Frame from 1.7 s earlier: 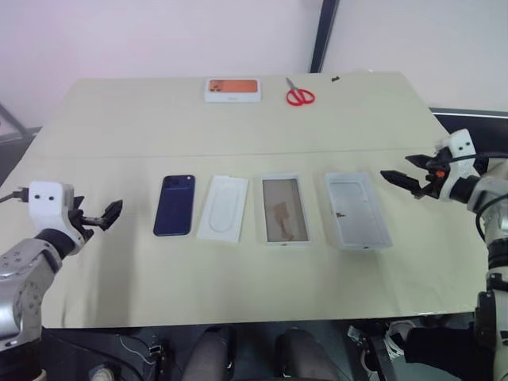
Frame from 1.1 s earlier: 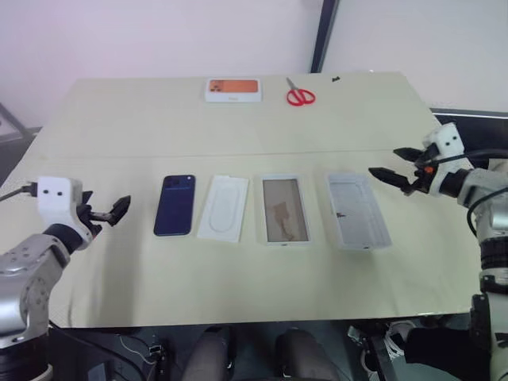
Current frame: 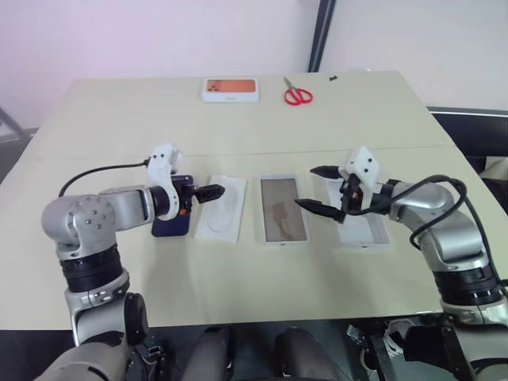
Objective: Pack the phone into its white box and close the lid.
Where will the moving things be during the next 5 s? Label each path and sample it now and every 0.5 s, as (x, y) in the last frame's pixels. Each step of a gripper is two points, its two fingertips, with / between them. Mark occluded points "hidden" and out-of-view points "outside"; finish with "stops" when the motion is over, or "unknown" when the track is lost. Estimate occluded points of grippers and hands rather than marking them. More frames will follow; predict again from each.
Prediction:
white insert tray: (223, 208) (227, 208) (232, 208) (225, 197) (241, 183) (276, 184) (282, 203) (281, 207) (281, 207) (285, 207) (288, 208)
left gripper: (225, 188)/(197, 192) (224, 200)/(208, 204) (221, 209)/(219, 212) (213, 197)/(211, 200) (228, 183)/(226, 185) (263, 182)/(262, 184) (279, 197)/(267, 201) (264, 185)/(236, 185) (219, 193)/(192, 177) (208, 239)/(184, 210) (208, 242)/(184, 212)
right gripper: (294, 201)/(310, 170) (294, 210)/(307, 177) (294, 216)/(305, 183) (292, 215)/(304, 181) (294, 211)/(306, 177) (300, 206)/(314, 173) (306, 205)/(320, 173) (305, 205)/(315, 181) (290, 198)/(292, 190) (279, 193)/(279, 189) (286, 201)/(287, 196)

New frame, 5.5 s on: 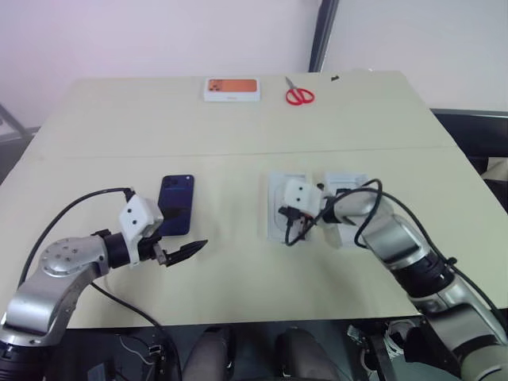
dark blue phone: (175, 206) (175, 206) (175, 205) (177, 205) (179, 202) (182, 200) (189, 188) (228, 170) (269, 179) (281, 200) (284, 206)
left gripper: (208, 240)/(184, 211) (189, 227)/(166, 209) (161, 208)/(141, 211) (183, 207)/(160, 212) (180, 203)/(163, 208) (176, 196)/(166, 203) (175, 185)/(173, 190) (212, 167)/(211, 172) (255, 174)/(254, 179) (281, 195)/(267, 200) (275, 179)/(244, 185)
right gripper: (279, 212)/(279, 208) (258, 216)/(259, 212) (211, 214)/(211, 209) (194, 213)/(195, 208) (195, 214)/(196, 209) (197, 215)/(198, 210) (209, 209)/(210, 204) (257, 197)/(258, 193) (308, 193)/(308, 189) (323, 191)/(324, 188) (322, 190)/(322, 187)

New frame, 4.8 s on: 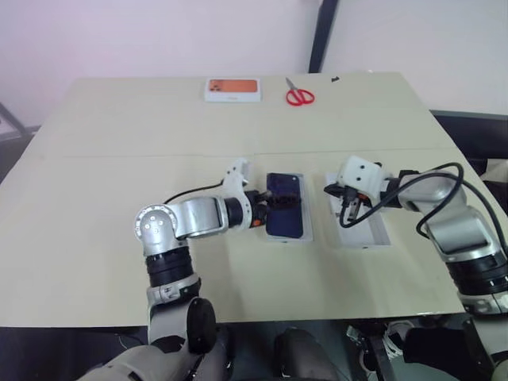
dark blue phone: (284, 206) (284, 206) (284, 206) (285, 206) (288, 206) (287, 206) (289, 210) (294, 218) (301, 239) stops
white box base: (288, 209) (288, 209) (288, 209) (288, 209) (288, 209) (288, 209) (290, 212) (294, 220) (301, 240) stops
white box lid with blue phone picture: (358, 210) (358, 210) (358, 210) (358, 210) (358, 210) (358, 210) (358, 210) (358, 210) (358, 210) (358, 210) (338, 194)
left gripper: (300, 201)/(270, 206) (232, 163)/(205, 162) (206, 224)/(189, 196) (206, 237)/(190, 205) (203, 213)/(184, 186) (237, 192)/(236, 189) (256, 219)/(254, 216) (274, 237)/(272, 233) (279, 260)/(278, 256) (263, 227)/(260, 224) (241, 224)/(239, 220)
right gripper: (324, 190)/(325, 187) (307, 190)/(308, 187) (263, 195)/(263, 191) (262, 201)/(263, 197) (278, 192)/(279, 188) (313, 187)/(314, 184) (313, 207)/(313, 203) (317, 223)/(317, 218) (325, 241)/(324, 237) (330, 229)/(337, 203) (318, 211)/(323, 196)

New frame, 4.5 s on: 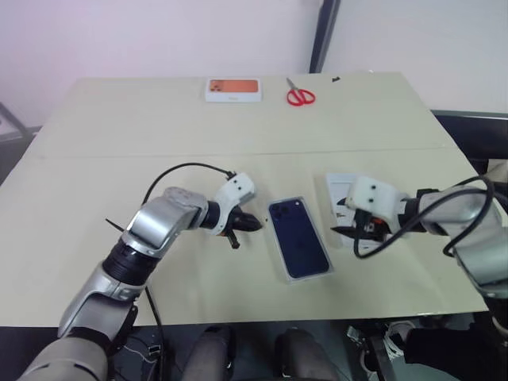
white box lid with blue phone picture: (358, 210) (338, 194) (318, 178) (271, 195) (247, 214) (264, 220) (275, 225) (281, 226) (282, 227) (291, 227) (301, 235)
left gripper: (263, 227)/(260, 224) (241, 224)/(239, 220) (220, 220)/(218, 215) (203, 211)/(202, 206) (221, 209)/(219, 204) (254, 210)/(252, 205) (268, 202)/(267, 198) (247, 233)/(247, 228) (257, 236)/(257, 230) (266, 238)/(266, 233) (278, 249)/(279, 242)
right gripper: (330, 229)/(337, 203) (318, 211)/(323, 196) (305, 193)/(309, 189) (269, 204)/(272, 205) (241, 209)/(245, 212) (274, 199)/(279, 200) (323, 194)/(327, 188) (305, 207)/(306, 204) (303, 210)/(304, 206) (312, 217)/(312, 214) (321, 223)/(322, 219)

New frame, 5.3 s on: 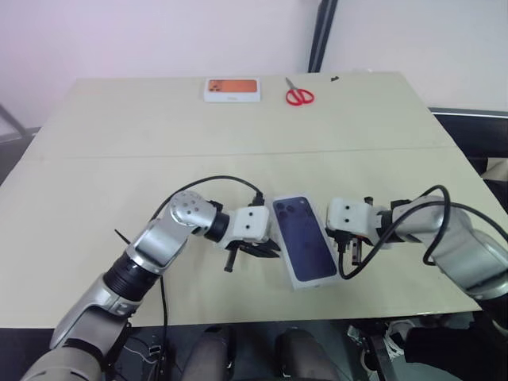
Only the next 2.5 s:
left gripper: (280, 256)/(281, 250) (275, 249)/(276, 244) (276, 246)/(276, 240) (280, 219)/(278, 214) (283, 204)/(281, 199) (223, 190)/(221, 186)
right gripper: (325, 232)/(325, 228) (321, 228)/(321, 224) (322, 228)/(322, 224) (326, 236)/(327, 232) (323, 244)/(325, 240) (336, 199)/(338, 196)

